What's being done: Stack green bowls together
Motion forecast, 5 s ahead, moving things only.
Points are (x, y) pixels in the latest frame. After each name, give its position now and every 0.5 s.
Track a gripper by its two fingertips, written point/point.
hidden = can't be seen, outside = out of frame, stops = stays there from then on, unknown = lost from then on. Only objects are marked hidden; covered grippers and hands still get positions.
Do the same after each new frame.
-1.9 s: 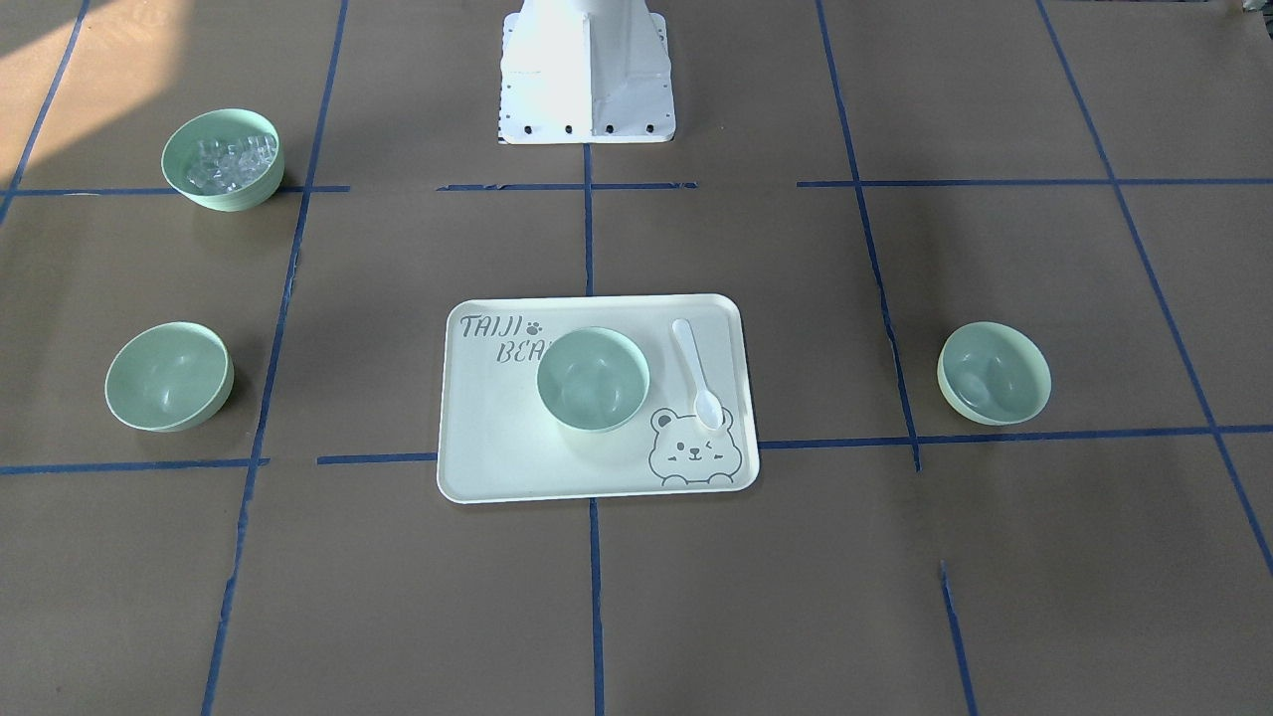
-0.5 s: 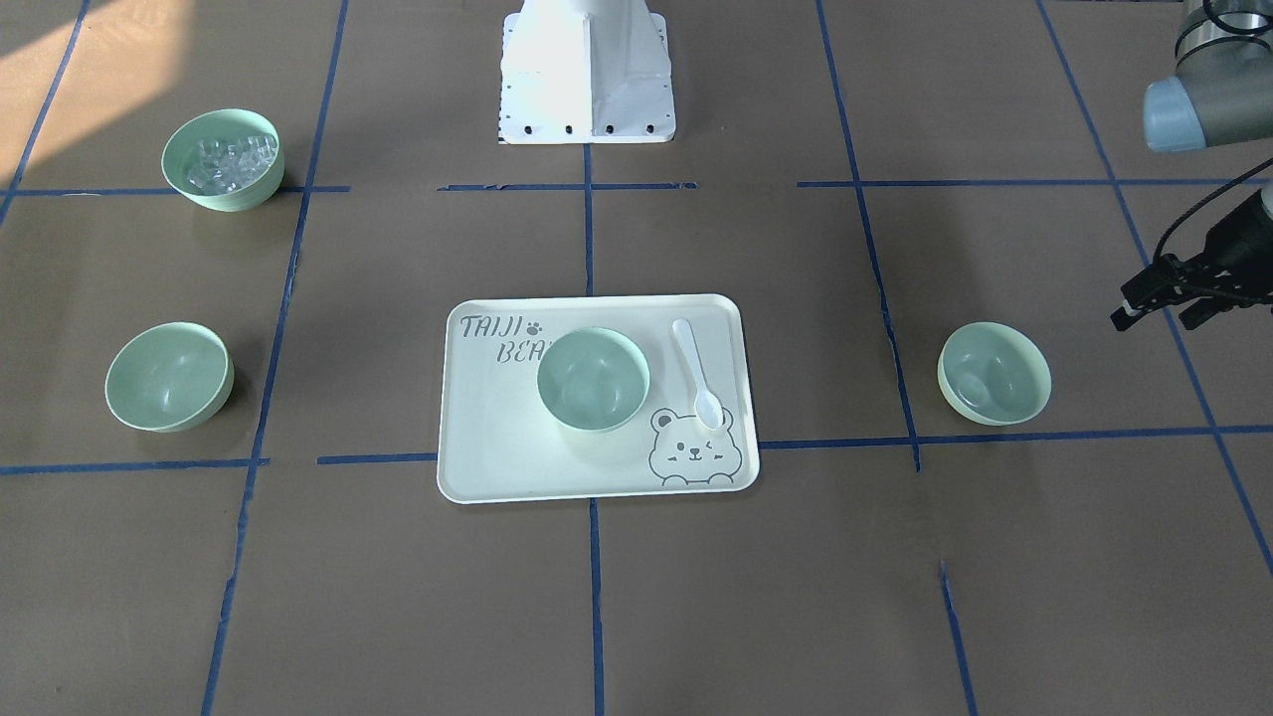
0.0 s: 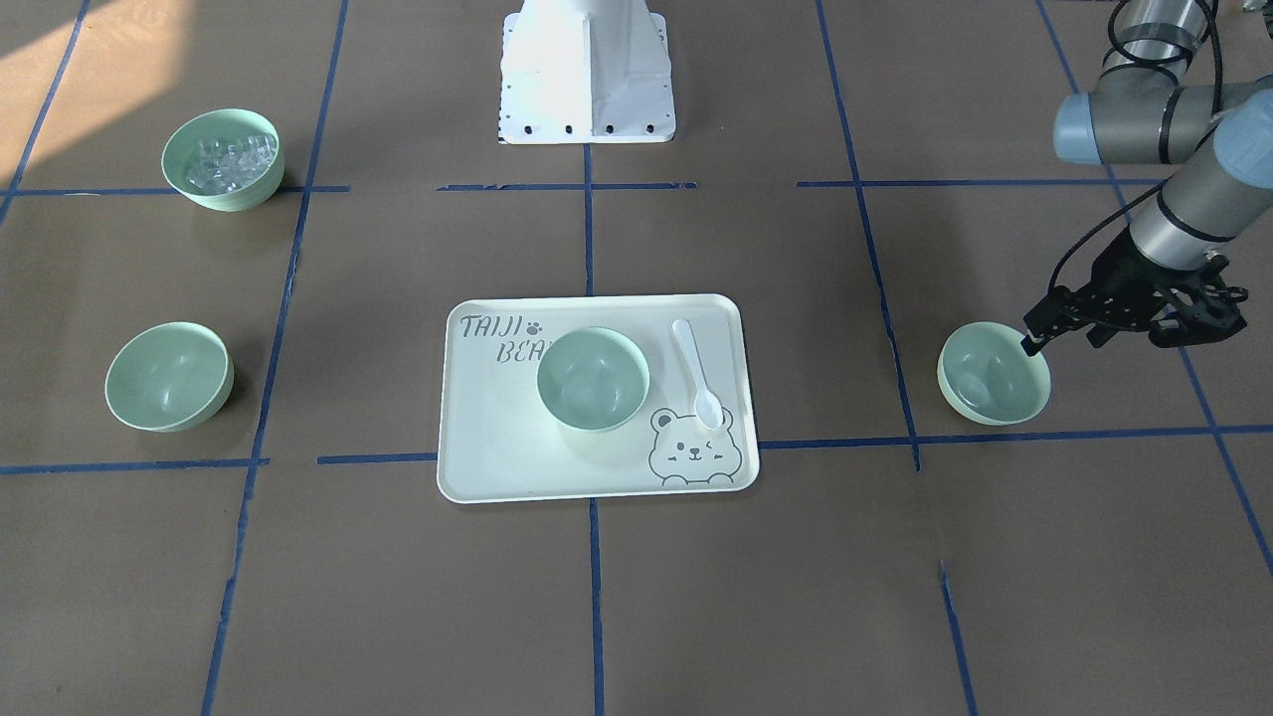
empty green bowl: (993, 374) (993, 374) (993, 374) (993, 374) (1006, 368) (970, 391) (931, 410) (872, 405) (800, 395) (727, 386) (654, 377)
robot's left gripper: (1089, 345)/(1028, 351) (1073, 365)/(1014, 371) (1052, 372)/(1013, 376) (1031, 378)/(1028, 378) (1048, 368)/(1045, 369) (1024, 383)/(1021, 384) (968, 394)/(965, 396) (911, 386)/(909, 388) (838, 374)/(835, 376) (765, 371)/(762, 372) (695, 361)/(692, 363)
robot's right gripper: outside outside outside outside outside outside (68, 384)/outside (138, 373)/(67, 379) (156, 366)/(92, 371) (138, 371)/(129, 371) (125, 373)/(122, 373)

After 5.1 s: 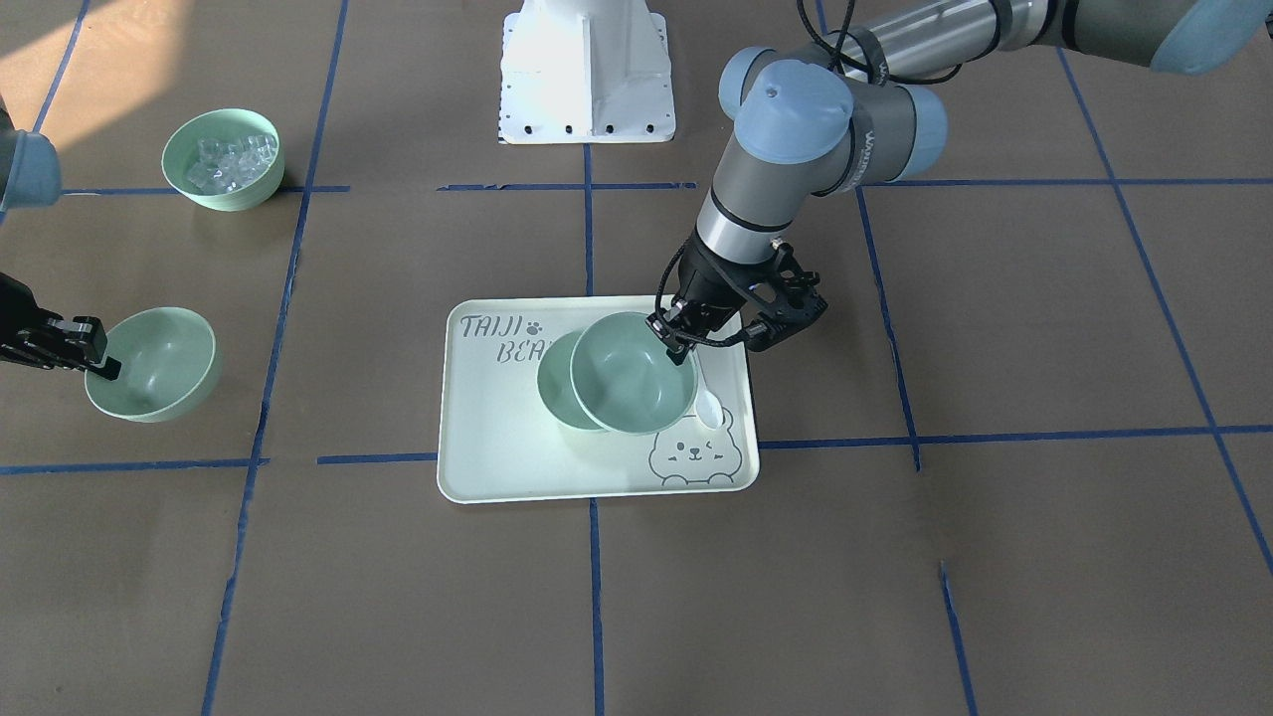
empty green bowl: (633, 374) (618, 375) (603, 375) (593, 376) stops
empty green bowl: (151, 364) (147, 365) (142, 367) (174, 365) (292, 356) (410, 346) (503, 342) (540, 349) (576, 355) (592, 361) (593, 364)
robot's left gripper: (679, 358)/(676, 359) (648, 348)/(645, 349) (643, 354)/(637, 356) (678, 349)/(625, 368) (734, 351)/(666, 370) (847, 354)/(771, 369) (988, 373)/(902, 382) (1110, 388)/(1015, 392) (1145, 389)/(1048, 393) (1150, 389)/(1053, 393) (1163, 389)/(1066, 393)
robot's right gripper: (119, 373)/(115, 374) (105, 376)/(102, 377) (103, 376)/(100, 377) (114, 381)/(111, 381) (189, 387)/(185, 387) (352, 364)/(349, 365) (482, 344)/(479, 344) (531, 338)/(528, 338) (542, 350)/(538, 350) (558, 352)/(522, 351) (531, 369)/(459, 364)

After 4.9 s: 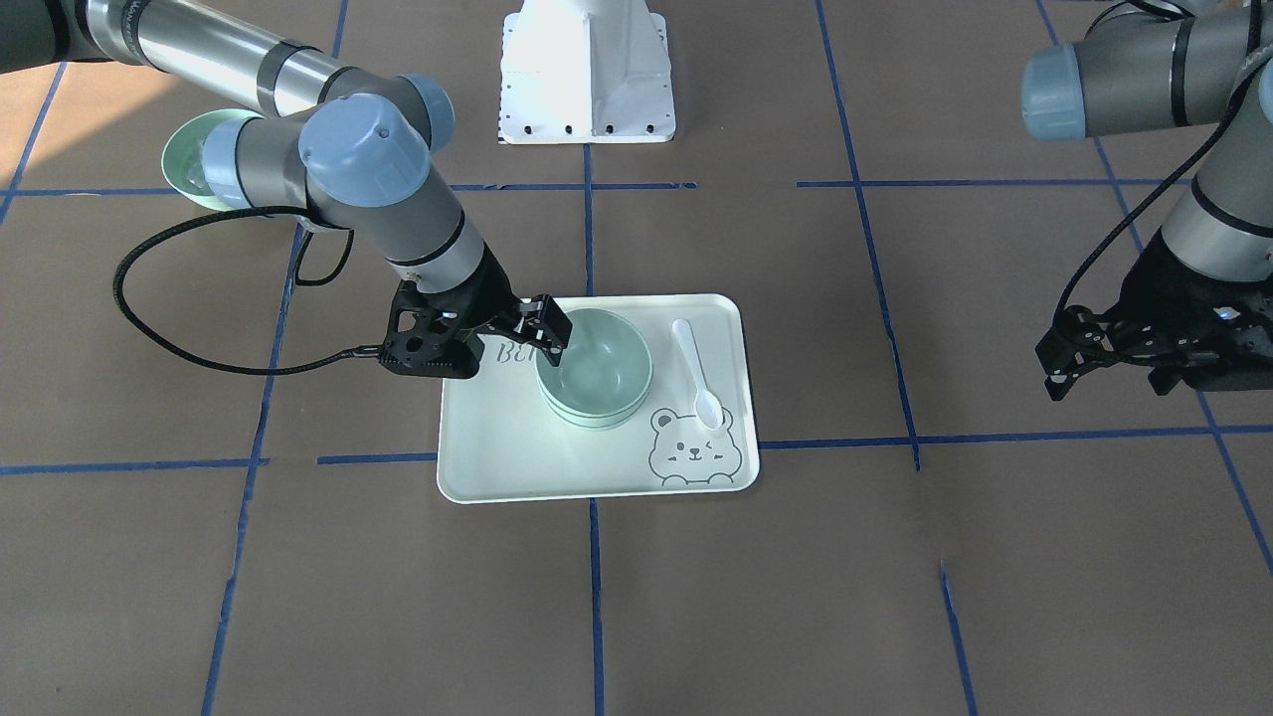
robot's left gripper: (1153, 389)/(1056, 393) (1218, 375)/(1119, 373) outside/(1257, 327) outside outside outside stops
robot's right gripper: (553, 361)/(485, 357) (406, 375)/(330, 375) (178, 373)/(91, 386) outside outside outside outside outside stops

